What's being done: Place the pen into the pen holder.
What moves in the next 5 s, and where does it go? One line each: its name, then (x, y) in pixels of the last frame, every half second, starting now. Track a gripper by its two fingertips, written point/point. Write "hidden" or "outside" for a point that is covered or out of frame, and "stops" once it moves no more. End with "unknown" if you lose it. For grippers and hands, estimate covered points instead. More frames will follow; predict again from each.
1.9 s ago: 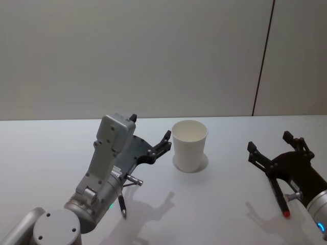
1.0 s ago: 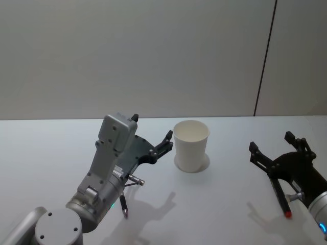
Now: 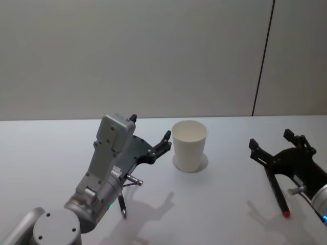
robot's right gripper: (253, 143)/(286, 133) (258, 146)/(290, 138) (260, 153)/(292, 149) (264, 155)/(296, 153) (265, 156)/(296, 155) (258, 160)/(289, 156) (254, 163)/(283, 158) (260, 168)/(289, 162) (265, 168)/(294, 163) (260, 167)/(289, 163) (254, 171)/(282, 166)

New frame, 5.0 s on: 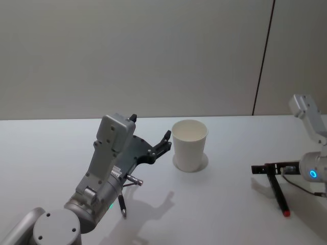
black marker with red ends: (277, 190) (277, 190) (277, 190) (277, 190) (277, 190) (284, 188) (281, 177) (278, 166) (275, 149) (273, 132) (269, 118)
robot's right gripper: (254, 171)/(282, 166) (253, 174)/(280, 170) (255, 174)/(282, 169) (258, 175)/(284, 169) (264, 176)/(280, 172) (270, 175)/(275, 173) (269, 171)/(274, 170) (265, 152)/(271, 151) (262, 132)/(268, 131) (261, 115)/(266, 113) (257, 99)/(263, 96)

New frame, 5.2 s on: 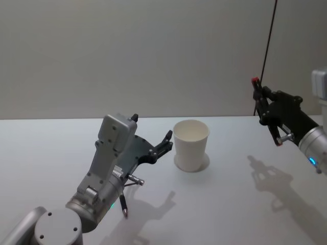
black marker with red ends: (267, 112) (254, 101) (238, 92) (228, 93) (217, 95) (209, 96) (202, 96) (196, 98) (192, 100) (189, 102) (181, 134)
robot's right gripper: (255, 93)/(261, 90) (246, 83)/(252, 80) (232, 77)/(238, 73) (220, 78)/(227, 75) (215, 81)/(221, 78) (204, 81)/(210, 78) (195, 81)/(201, 78) (192, 82)/(198, 80) (188, 85)/(194, 83) (184, 87)/(190, 85) (181, 89)/(193, 84)

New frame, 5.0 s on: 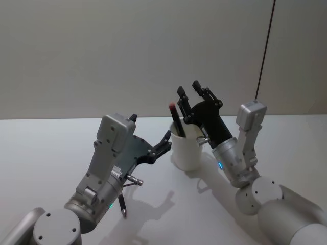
robot's left gripper: (134, 118)/(167, 134) (134, 118)/(167, 134) (134, 118)/(167, 134) (134, 118)/(167, 134) (134, 118)/(167, 134) (134, 118)/(167, 134) (134, 118)/(167, 134) (133, 117)/(165, 133) (121, 119)/(154, 134) (109, 129)/(141, 144) (104, 139)/(136, 154)
robot's right gripper: (181, 89)/(193, 84) (179, 92)/(205, 82) (188, 92)/(217, 80) (214, 96)/(245, 85) (244, 107)/(276, 97) (268, 123)/(301, 115) (281, 138)/(314, 130) (284, 142)/(318, 135) stops

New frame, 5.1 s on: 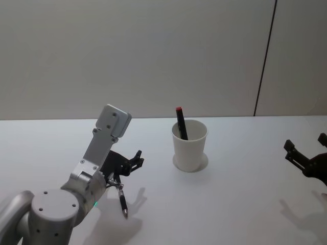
robot's left gripper: (104, 141)/(135, 155) (102, 140)/(134, 154) (100, 144)/(133, 157) (95, 145)/(127, 158) (93, 149)/(125, 162) (95, 156)/(126, 167) (97, 164)/(128, 174) (96, 170)/(127, 180) (93, 174)/(124, 184) (94, 177)/(125, 187) (95, 180)/(125, 190)

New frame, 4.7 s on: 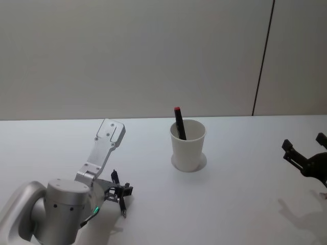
black and silver ballpoint pen: (119, 193) (119, 193) (119, 193) (113, 193) (112, 192) (111, 189) (108, 173) (113, 157) (121, 143) (128, 128) (144, 122)
robot's left gripper: (95, 178)/(125, 188) (95, 181)/(125, 190) (98, 182)/(124, 190) (104, 187)/(117, 192) (108, 192)/(113, 194) (107, 189)/(111, 191) (102, 173)/(106, 175) (101, 154)/(106, 156) (109, 135)/(114, 137) (124, 124)/(128, 127) (140, 120)/(144, 123)

